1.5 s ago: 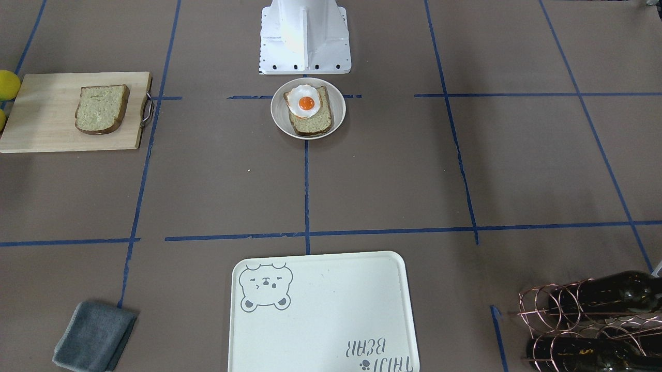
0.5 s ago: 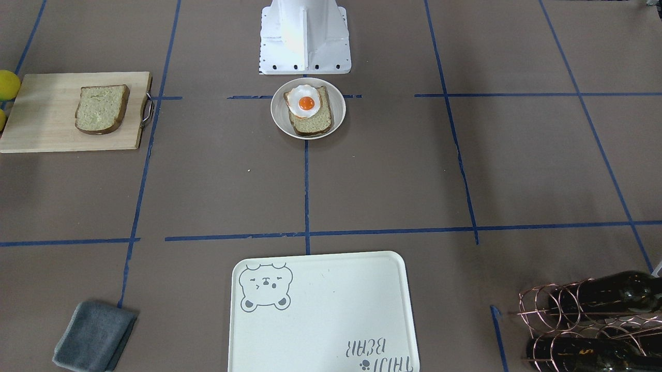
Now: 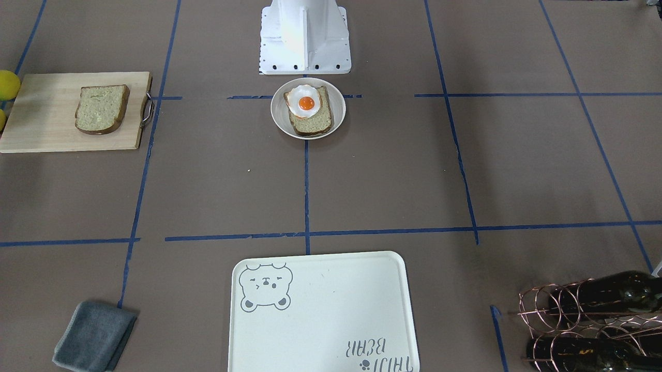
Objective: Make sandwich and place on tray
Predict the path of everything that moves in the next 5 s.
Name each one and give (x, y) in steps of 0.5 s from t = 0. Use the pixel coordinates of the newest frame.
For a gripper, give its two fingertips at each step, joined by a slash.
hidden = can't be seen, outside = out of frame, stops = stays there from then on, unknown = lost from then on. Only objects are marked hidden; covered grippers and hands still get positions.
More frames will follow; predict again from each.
robot's right gripper: outside outside (52, 116)/(18, 127) (74, 108)/(45, 116) (88, 110)/(64, 117) (89, 114)/(68, 119) (87, 115)/(73, 119) (85, 115)/(77, 118) (86, 115)/(78, 117) (88, 114)/(81, 117) (85, 115)/(84, 116)

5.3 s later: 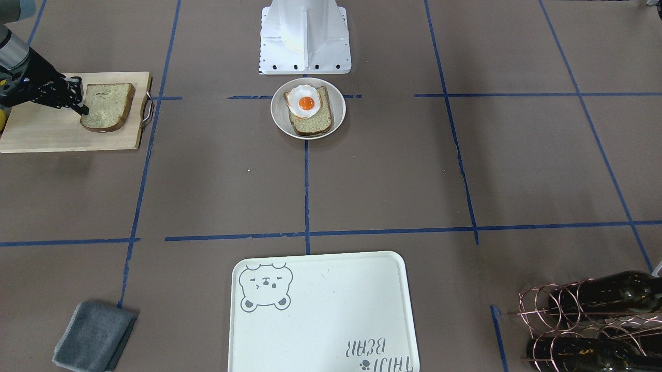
plain bread slice: (108, 106) (121, 104) (138, 102) (210, 105) (262, 105) (289, 100) (309, 97) stops
robot's right gripper: (87, 112)/(86, 113) (103, 106)/(101, 106) (143, 112)/(142, 113) (224, 116)/(222, 117) (283, 103)/(282, 104) (291, 103)/(289, 104) (292, 105)/(290, 106) (296, 103)/(283, 112) (280, 115)/(251, 132) (212, 160)/(176, 172) (60, 177)/(14, 194)

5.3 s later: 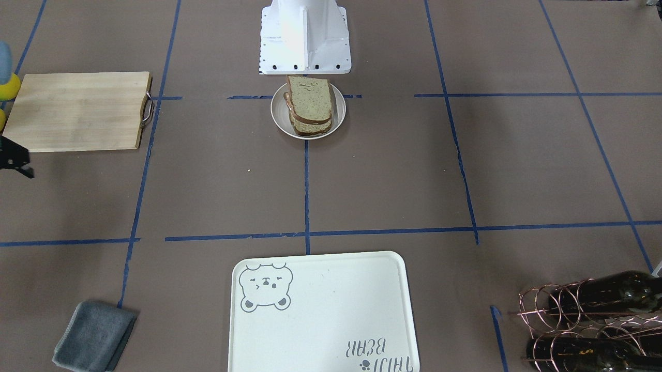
robot's left gripper: outside (565, 138)/(529, 119) (429, 115)/(400, 102) (360, 113)/(334, 105) (347, 115)/(334, 111) (347, 115)/(334, 111) (344, 111)/(333, 108) stops

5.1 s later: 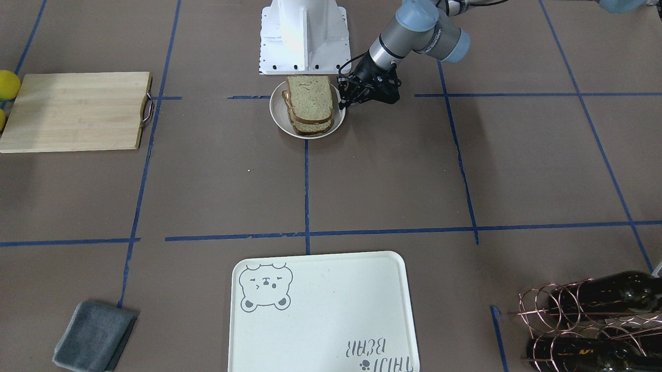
plain bread slice: (309, 98) (309, 95) (314, 102) (321, 146) (328, 198) (334, 249) (323, 280) (317, 298) stops
round white plate: (307, 107) (305, 105) (309, 111) (316, 156) (325, 210) (332, 263) (324, 294) (318, 313) stops
egg-topped bread slice: (308, 111) (305, 108) (309, 114) (318, 160) (327, 214) (334, 267) (324, 298) (318, 317) stops
fried egg: hidden (301, 98) (304, 104) (312, 149) (320, 203) (327, 255) (317, 286) (311, 305) stops
robot's left gripper: (342, 110)/(338, 109) (339, 107)/(338, 107) (343, 112)/(342, 111) (364, 138)/(363, 138) (380, 198)/(379, 198) (376, 257)/(374, 257) (362, 294)/(360, 294) (363, 304)/(359, 304) (387, 305)/(348, 303) (426, 250)/(382, 244) (538, 191)/(490, 179)

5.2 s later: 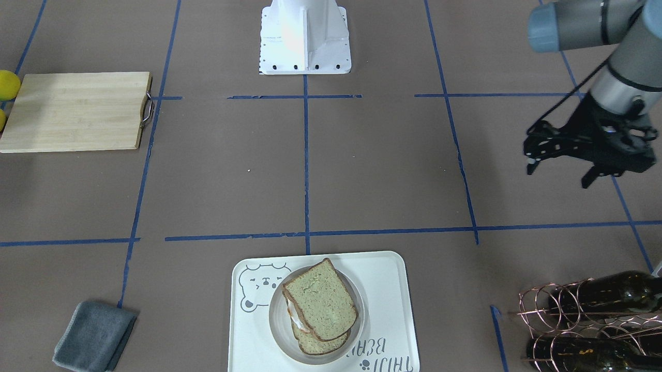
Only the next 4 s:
robot's left gripper: (599, 183)/(547, 170) outside/(643, 134) outside outside stops

